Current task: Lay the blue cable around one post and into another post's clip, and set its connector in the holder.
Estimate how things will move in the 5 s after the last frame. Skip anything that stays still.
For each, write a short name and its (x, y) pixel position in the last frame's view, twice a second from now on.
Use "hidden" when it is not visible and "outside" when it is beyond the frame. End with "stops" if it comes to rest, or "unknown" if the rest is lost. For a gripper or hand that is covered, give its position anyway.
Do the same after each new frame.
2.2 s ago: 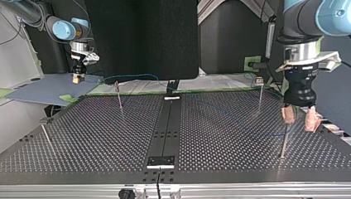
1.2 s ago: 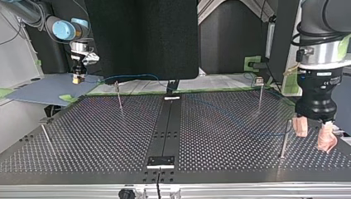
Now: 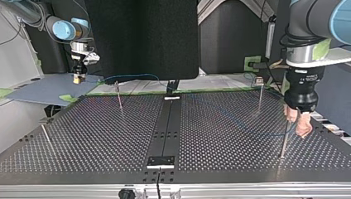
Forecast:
robot's left gripper: (298, 116) (298, 111) (296, 109) (296, 109) (296, 109) (298, 109) (303, 108) (303, 108) (303, 108) (303, 108) (288, 105)

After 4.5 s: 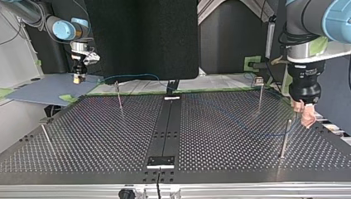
robot's left gripper: (303, 108) (288, 105) (252, 94) (235, 97) (218, 104) (197, 112) (168, 100) (152, 86) (127, 73) (118, 58) (115, 35)

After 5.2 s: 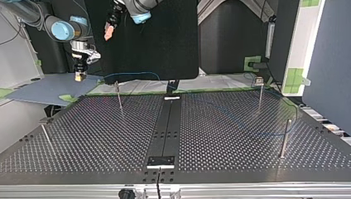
robot's left gripper: (109, 30) (127, 42) (141, 51) (140, 46) (136, 53) (131, 62) (139, 73) (142, 77) (137, 83) (135, 79) (131, 85)
robot's right gripper: (81, 77) (83, 77) (82, 77) (82, 77) (82, 77) (82, 77) (82, 77) (81, 77) (79, 76) (72, 78) (69, 77)

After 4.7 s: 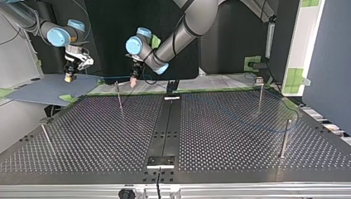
robot's left gripper: (133, 82) (131, 84) (134, 80) (136, 83) (138, 84) (142, 88) (142, 89) (143, 87) (145, 90) (145, 93) (146, 90)
robot's right gripper: (70, 77) (69, 78) (70, 78) (75, 79) (77, 80) (74, 80) (75, 81) (75, 81) (74, 81) (71, 83) (71, 83)

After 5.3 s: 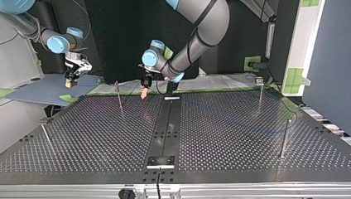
robot's left gripper: (143, 90) (143, 85) (141, 77) (133, 73) (134, 74) (136, 75) (137, 76) (137, 76) (138, 77) (139, 80) (128, 68)

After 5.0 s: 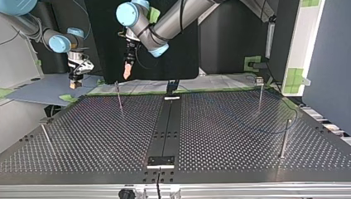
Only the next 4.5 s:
robot's left gripper: (128, 68) (141, 75) (161, 83) (185, 88) (199, 83) (210, 74) (227, 65) (238, 71) (249, 85) (277, 89)

